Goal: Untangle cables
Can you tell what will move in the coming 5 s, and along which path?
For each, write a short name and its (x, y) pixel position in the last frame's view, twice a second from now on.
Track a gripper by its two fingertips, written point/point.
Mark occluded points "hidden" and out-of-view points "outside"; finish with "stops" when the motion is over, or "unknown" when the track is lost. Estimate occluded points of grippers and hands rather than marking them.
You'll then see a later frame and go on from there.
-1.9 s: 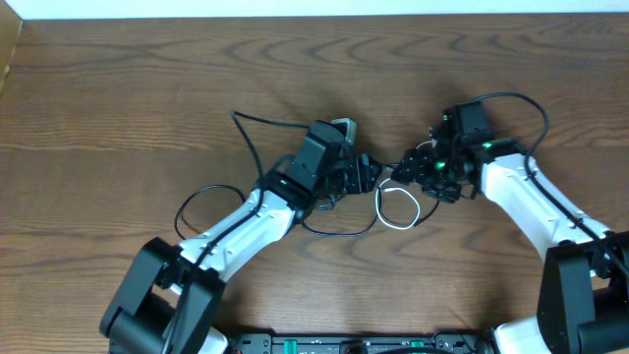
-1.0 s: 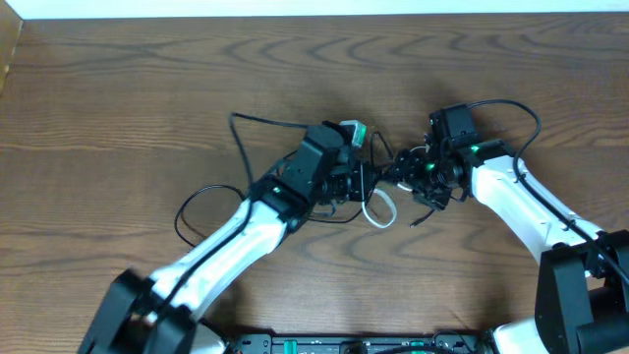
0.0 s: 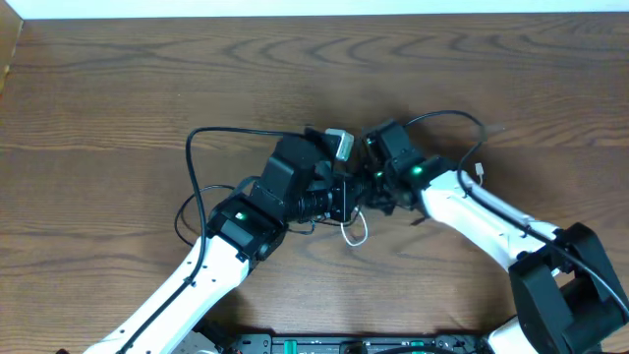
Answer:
white cable: (391, 193) (480, 175) (585, 149) (600, 160) (594, 167) stops
short black cable: (332, 189) (307, 193) (307, 193) (307, 193) (307, 193) (304, 180) (292, 174) (273, 180) (310, 158) (343, 143) (346, 127)
robot's left gripper: (371, 182)/(372, 182) (315, 195)/(317, 195) (313, 196)/(315, 196) (313, 196)/(315, 197) (313, 197)/(314, 198) (317, 166)/(319, 166) (236, 169)/(238, 169) (259, 173)/(260, 173) (308, 123)/(310, 123) (364, 111)/(365, 111) (366, 94)/(367, 95)
robot's right gripper: (344, 194)/(344, 194) (499, 152)/(499, 152) outside outside (545, 119)/(589, 145) (400, 155)/(439, 160) (334, 178)/(372, 178) (306, 194)/(338, 191) (349, 183)/(384, 185) (360, 179)/(393, 179) (333, 191)/(355, 177)

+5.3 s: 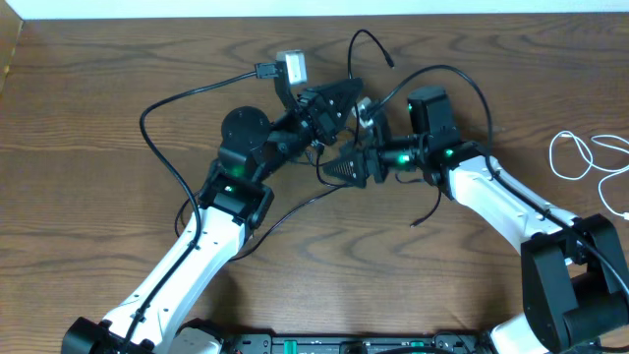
short black cable: (344, 116) (318, 118) (354, 132) (470, 79) (513, 110) (557, 140) (592, 165) stops
robot's left gripper: (357, 78)/(359, 78) (325, 60)/(327, 58) (301, 145)/(324, 135) (279, 185)/(307, 178) (277, 189)/(306, 182) (271, 197)/(300, 191) (257, 202)/(288, 199) (226, 213)/(259, 209) (202, 219)/(235, 205) stops
robot's right gripper: (325, 165)/(339, 148) (332, 146)/(332, 146) (385, 159)/(385, 159) (508, 72)/(508, 72) outside (556, 74)/(598, 96) (445, 134)/(485, 141) (353, 168)/(390, 173) (311, 190)/(345, 198) (285, 198)/(317, 206) (305, 187)/(315, 190)

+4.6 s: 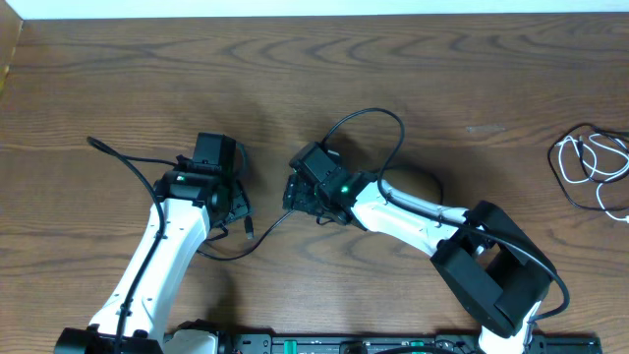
long black cable: (307, 208) (306, 202) (305, 198) (304, 196) (303, 195) (303, 196) (328, 193) (440, 177) (550, 144) (554, 151) (545, 164)
robot's right gripper: (286, 194)/(317, 202) (308, 188)/(313, 190) (331, 184)/(331, 184) (307, 178)/(329, 185) (309, 168)/(330, 176) (306, 167)/(319, 173) (347, 172)/(347, 172) (515, 91)/(515, 91) outside outside (617, 118)/(617, 118)

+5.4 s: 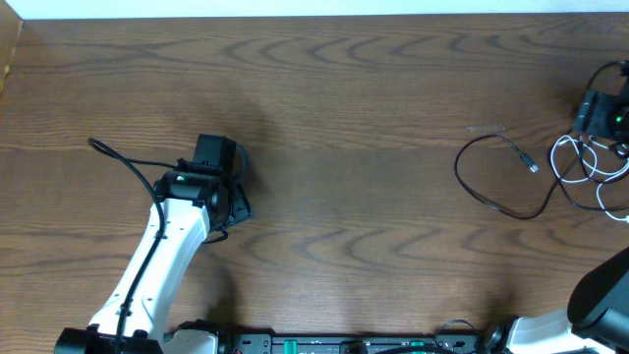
long black cable: (541, 161) (541, 161) (541, 161) (541, 161) (539, 164) (539, 164) (539, 164) (539, 164) (539, 164) (540, 164) (556, 160)
robot's right gripper: (576, 112)/(622, 123) (490, 150)/(526, 156) (483, 194)/(520, 197) (490, 202)/(512, 206) (493, 212)/(510, 217) (503, 207)/(503, 207) (461, 188)/(484, 195) (482, 217)/(522, 219) (475, 209)/(515, 200) (474, 217)/(506, 210) (489, 204)/(489, 204)

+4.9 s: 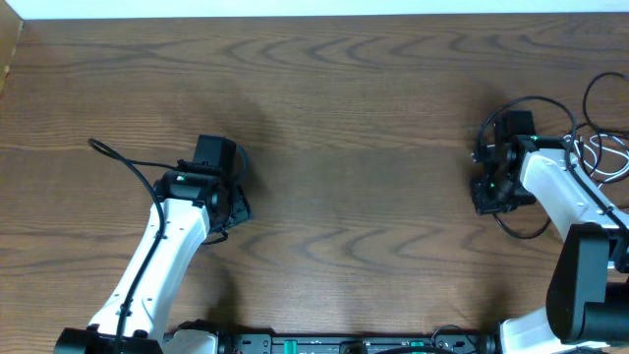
long black cable: (554, 167) (564, 132) (591, 137) (599, 150) (596, 163) stops
robot's left gripper: (202, 225)/(236, 211) (203, 227)/(237, 213) (203, 229)/(237, 215) (203, 229)/(237, 216) (241, 178)/(275, 171) (212, 232)/(253, 227) (206, 241)/(249, 233) (184, 239)/(237, 234) stops
robot's right gripper: (489, 207)/(489, 207) (518, 118)/(518, 118) outside (573, 105)/(612, 133) (465, 125)/(510, 132) (437, 165)/(485, 161) (431, 198)/(478, 198) (460, 190)/(516, 187) (468, 211)/(525, 209) (466, 242)/(523, 240) (472, 244)/(530, 243)

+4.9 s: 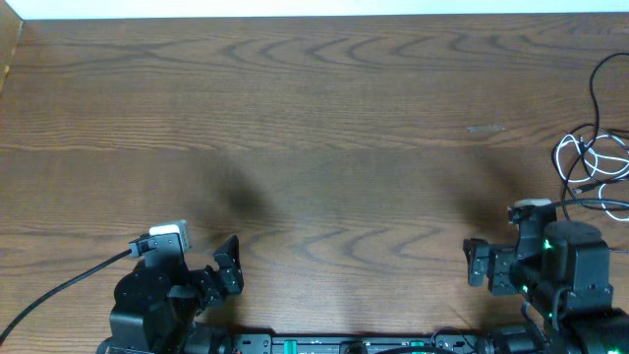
robot's left gripper: (182, 243)/(236, 238) (182, 243)/(236, 238) (182, 243)/(236, 239) (182, 244)/(236, 239) (182, 243)/(236, 239) (182, 244)/(236, 239) (182, 244)/(236, 239) (182, 244)/(236, 239) (175, 240)/(228, 232) (172, 203)/(224, 200) (171, 187)/(229, 192)
robot's right gripper: (467, 244)/(523, 242) (479, 220)/(542, 212) (472, 200)/(537, 189) (475, 189)/(543, 180) (457, 203)/(513, 194) stops

